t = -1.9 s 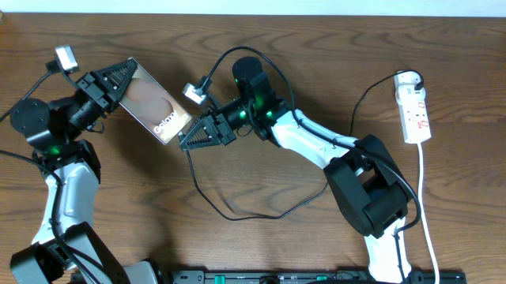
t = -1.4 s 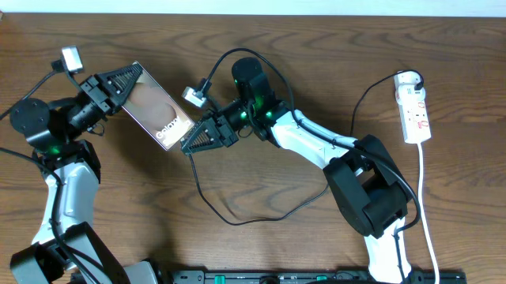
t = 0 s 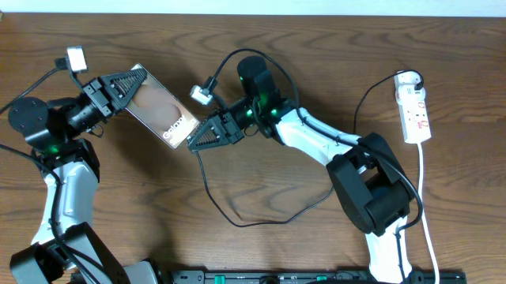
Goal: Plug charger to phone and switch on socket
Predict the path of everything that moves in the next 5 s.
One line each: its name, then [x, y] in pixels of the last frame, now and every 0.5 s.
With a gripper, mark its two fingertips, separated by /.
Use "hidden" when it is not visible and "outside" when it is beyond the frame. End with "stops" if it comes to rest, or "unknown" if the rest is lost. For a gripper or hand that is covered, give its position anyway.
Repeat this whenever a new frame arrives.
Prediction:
Galaxy smartphone: [161, 106] [161, 106] [160, 106] [152, 110] [142, 114] [140, 116] [143, 118] [154, 120] [165, 122] [169, 122] [169, 122]
black charger cable: [321, 200] [321, 200] [321, 200] [319, 201] [318, 202] [324, 211] [332, 220] [341, 230] [350, 239] [354, 243] [353, 244]
robot's left gripper: [145, 74]/[145, 74] [145, 74]/[145, 74] [145, 75]/[145, 75] [138, 77]/[138, 77] [124, 80]/[124, 80] [116, 80]/[116, 79] [124, 86]/[124, 85] [159, 87]/[159, 87] stops
robot's right gripper: [191, 145]/[191, 145] [192, 144]/[192, 144] [189, 147]/[189, 147] [186, 149]/[186, 149] [184, 146]/[184, 146] [186, 148]/[186, 148] [240, 155]/[240, 155] [285, 156]/[285, 156] [276, 156]/[294, 158] [269, 157]/[282, 159] [271, 158]/[282, 160]

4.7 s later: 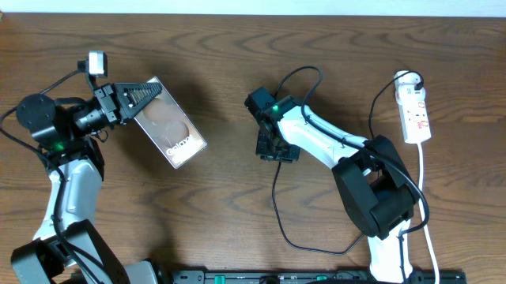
Galaxy smartphone: [169, 122] [169, 122] [169, 122] [169, 122] [166, 122] [157, 120] stops
black charger cable: [353, 244] [353, 244] [349, 243] [335, 232] [331, 232] [329, 228] [328, 226] [322, 222] [320, 220] stops
robot's left gripper: [159, 87]/[159, 87] [159, 87]/[159, 87] [159, 87]/[159, 87] [159, 87]/[159, 87] [152, 87]/[152, 86] [145, 86]/[145, 86] stops
robot's right gripper: [270, 157]/[281, 159] [273, 159]/[281, 161] [264, 157]/[264, 157] [215, 164]/[215, 164] [208, 171]/[208, 171] [205, 169]/[205, 169] [202, 165]/[202, 165] [193, 171]/[193, 171] [189, 171]/[189, 171] [188, 166]/[188, 166] [191, 160]/[191, 160]

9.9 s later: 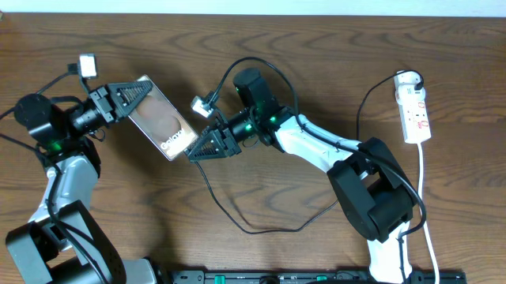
Galaxy smartphone: [161, 118] [160, 119] [157, 120] [166, 122] [187, 151] [184, 170] [186, 176] [188, 180] [189, 182] stops
black charger cable: [321, 214] [321, 215] [322, 212] [327, 215] [349, 225] [356, 223] [360, 222] [363, 221] stops
robot's left gripper: [150, 85]/[150, 85] [149, 87]/[149, 86] [146, 87]/[146, 86] [154, 92]/[154, 91] [175, 125]/[175, 125] [169, 148]/[170, 147] [170, 154]/[170, 153] [172, 163]/[172, 162] [170, 165]/[172, 162] stops
robot's right gripper: [189, 157]/[189, 154] [191, 158]/[189, 145] [228, 105]/[242, 109] [269, 95]/[303, 96] [289, 108]/[326, 109] [290, 111]/[328, 112] stops

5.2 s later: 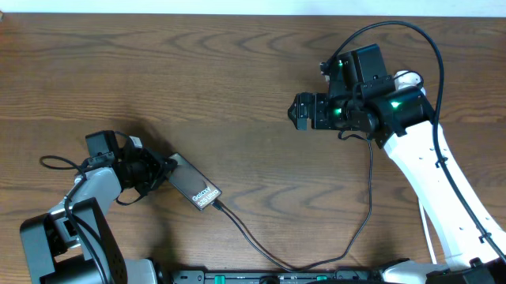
robot's left gripper: [171, 169]/[175, 163] [171, 170]/[176, 162] [169, 171]/[180, 154] [160, 171]/[177, 150] [158, 125]/[191, 117] [180, 127]/[219, 130] [178, 130]/[217, 132] stops
robot's right gripper: [291, 113]/[329, 114] [291, 113]/[329, 114] [291, 113]/[329, 114] [291, 113]/[329, 115] [292, 116]/[330, 118] [354, 95]/[389, 107] [454, 90]/[492, 112] [433, 99]/[464, 117] [422, 88]/[447, 100] [403, 88]/[427, 97] [405, 90]/[431, 99]

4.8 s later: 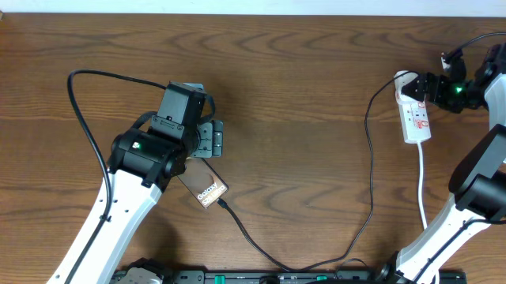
robot's left gripper: [177, 130]/[216, 133] [177, 130]/[216, 133] [177, 130]/[216, 133] [177, 130]/[216, 133] [177, 130]/[216, 133] [177, 130]/[216, 133] [177, 130]/[216, 133] [177, 130]/[216, 133] [177, 130]/[216, 133] [141, 147]/[186, 149] [110, 145]/[156, 147]
robot's right gripper: [404, 90]/[430, 99] [402, 94]/[428, 103] [398, 94]/[423, 104] [396, 91]/[421, 101] [396, 92]/[419, 103] [396, 92]/[420, 104] [422, 95]/[452, 115] [436, 76]/[472, 100] stops

